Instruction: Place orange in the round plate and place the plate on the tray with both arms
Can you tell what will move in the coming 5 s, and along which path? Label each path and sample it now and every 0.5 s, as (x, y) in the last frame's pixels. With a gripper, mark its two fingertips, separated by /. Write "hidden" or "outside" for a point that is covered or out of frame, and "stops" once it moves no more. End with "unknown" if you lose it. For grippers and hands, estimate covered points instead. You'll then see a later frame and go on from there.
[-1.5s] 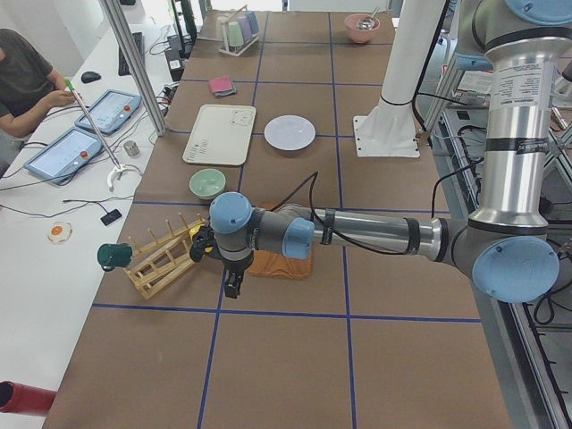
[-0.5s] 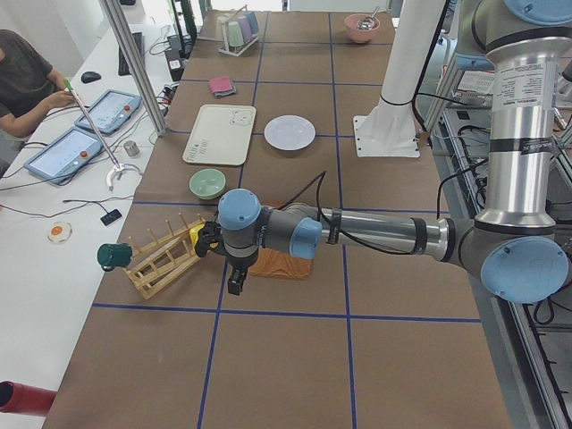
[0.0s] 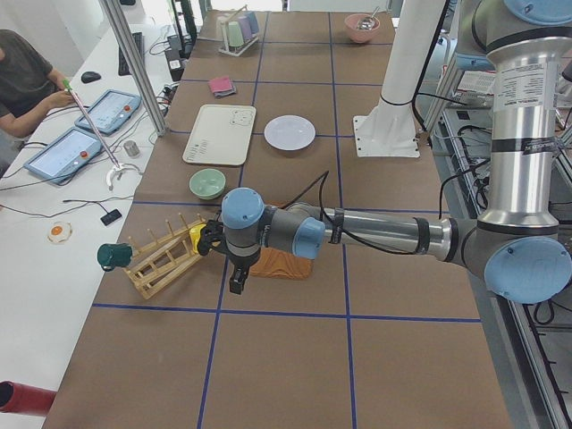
orange: hidden hidden hidden hidden hidden (271, 224) (271, 224) (271, 224) (271, 224) (271, 224) (272, 205)
robot's left gripper: (240, 288)/(250, 259) (238, 286)/(250, 257) (236, 283)/(248, 255) (234, 280)/(247, 252) (241, 254)/(253, 230) (252, 230)/(263, 211) (262, 229)/(273, 210) (264, 231)/(275, 212) (265, 232)/(276, 214) (265, 234)/(275, 217) (267, 220)/(275, 205)
robot's right gripper: (287, 11)/(283, 4) (287, 14)/(282, 7) (287, 14)/(283, 7) (288, 14)/(283, 8) (288, 15)/(282, 10) (289, 18)/(283, 13) (290, 23)/(283, 18) (290, 25)/(284, 20) stops

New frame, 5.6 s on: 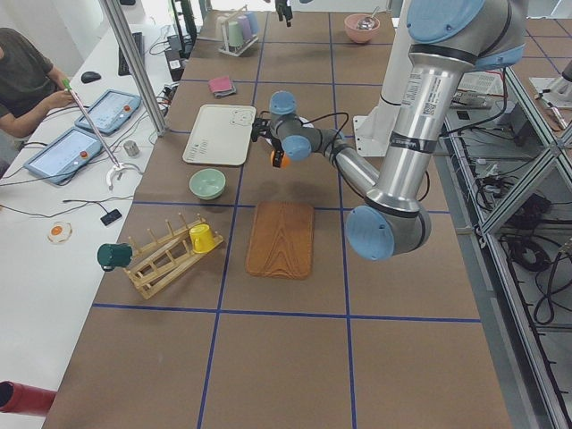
orange: (280, 158) (292, 128) stops
robot's left gripper: (278, 165)/(283, 150) (291, 133)/(294, 121) (290, 134)/(293, 123) (293, 137)/(296, 127) (291, 137)/(295, 125) (288, 128)/(292, 115) (279, 131)/(283, 117) (270, 142)/(276, 128) (264, 152)/(271, 138) (257, 161)/(265, 147) (256, 165)/(263, 150)
robot's right gripper: (290, 30)/(283, 25) (291, 32)/(283, 27) (291, 32)/(283, 27) (291, 33)/(283, 28) (289, 33)/(281, 28) (285, 40)/(278, 35) (282, 57)/(277, 51) (282, 68)/(280, 64) (287, 81)/(288, 80) (290, 92)/(293, 94) (294, 99)/(299, 103)

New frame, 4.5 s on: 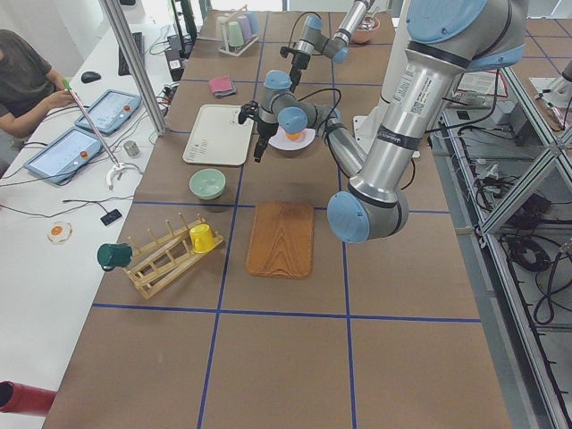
orange: (293, 131) (293, 131) (293, 131) (293, 131) (293, 131) (293, 131) (293, 131) (293, 131) hidden hidden (246, 111)
white round plate: (290, 132) (290, 132) (290, 132) (290, 132) (290, 132) (290, 132) (290, 132) (289, 132) (289, 132) (273, 122) (252, 108)
robot's right gripper: (290, 92)/(293, 95) (295, 99)/(299, 103) (300, 110)/(303, 114) (299, 113)/(302, 116) (295, 112)/(299, 115) (294, 110)/(298, 115) (297, 113)/(300, 117) (297, 117)/(300, 121) (298, 119)/(299, 121) (294, 112)/(295, 112) (269, 93)/(269, 93)

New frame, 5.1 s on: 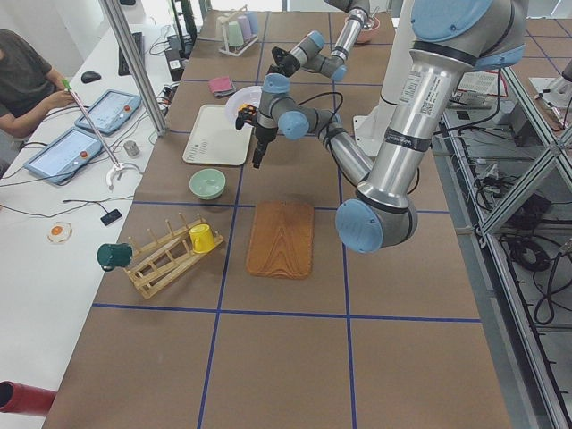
orange: (246, 111) (219, 120) hidden hidden hidden hidden hidden hidden (217, 132) stops
white round plate: (249, 106) (225, 115) (217, 121) (219, 124) (221, 127) stops
robot's left gripper: (256, 168)/(263, 152) (255, 164)/(262, 148) (255, 161)/(263, 146) (252, 161)/(259, 145) (229, 170)/(242, 154) (198, 199)/(220, 183) (195, 218)/(218, 200) (196, 224)/(220, 206) (189, 248)/(213, 226) (198, 272)/(219, 245) (199, 272)/(218, 245)
robot's right gripper: (264, 92)/(264, 93) (240, 102)/(241, 103) (234, 113)/(235, 113) (238, 111)/(242, 116) (247, 98)/(256, 107) (249, 88)/(254, 89) (250, 58)/(248, 54) (259, 30)/(252, 22) (279, 10)/(271, 3) (288, 11)/(280, 5) (291, 13)/(284, 7)

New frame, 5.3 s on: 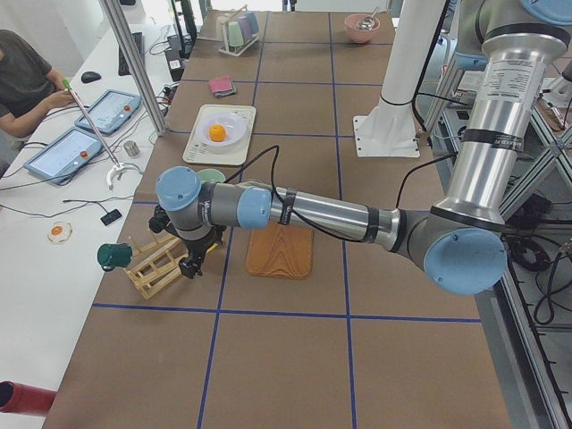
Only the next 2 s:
robot's left gripper: (199, 272)/(218, 245) (214, 281)/(234, 255) (228, 290)/(247, 262) (234, 292)/(251, 264) (240, 287)/(252, 257)

